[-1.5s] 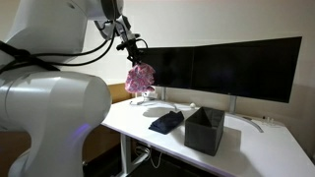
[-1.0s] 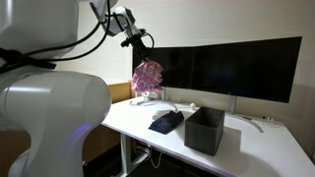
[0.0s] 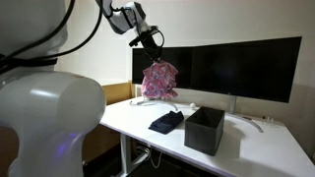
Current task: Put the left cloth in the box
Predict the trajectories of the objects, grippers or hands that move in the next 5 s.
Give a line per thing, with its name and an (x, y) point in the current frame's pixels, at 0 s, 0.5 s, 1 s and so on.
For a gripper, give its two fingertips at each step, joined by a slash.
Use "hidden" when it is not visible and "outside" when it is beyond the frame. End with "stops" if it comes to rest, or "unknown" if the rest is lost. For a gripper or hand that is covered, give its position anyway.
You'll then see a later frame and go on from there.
pink patterned cloth: (159, 81) (166, 81) (173, 81) (180, 81) (188, 80) (193, 81) (196, 84) (199, 87) (204, 89) (209, 90) (209, 89)
gripper: (160, 64)/(159, 65) (165, 65)/(164, 66) (171, 66)/(170, 67) (182, 61)/(181, 62) (188, 60)/(187, 61) (193, 61)/(192, 62) (196, 64)/(195, 65) (197, 67)/(196, 68) (207, 68)/(206, 69) stops

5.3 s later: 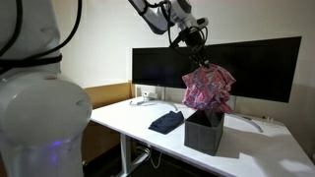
pink patterned cloth: (209, 88) (210, 88) (208, 88) (205, 89) (205, 89) (206, 91) (207, 92) (206, 105) (204, 120) stops
gripper: (208, 69)/(207, 70) (209, 69)/(208, 70) (208, 69)/(207, 70) (205, 70)/(204, 71) (205, 70)/(204, 70) (205, 71)/(204, 72) (207, 72)/(206, 72) (208, 73)/(206, 74) (211, 70)/(203, 73) (213, 67)/(200, 73) (213, 67)/(200, 73)

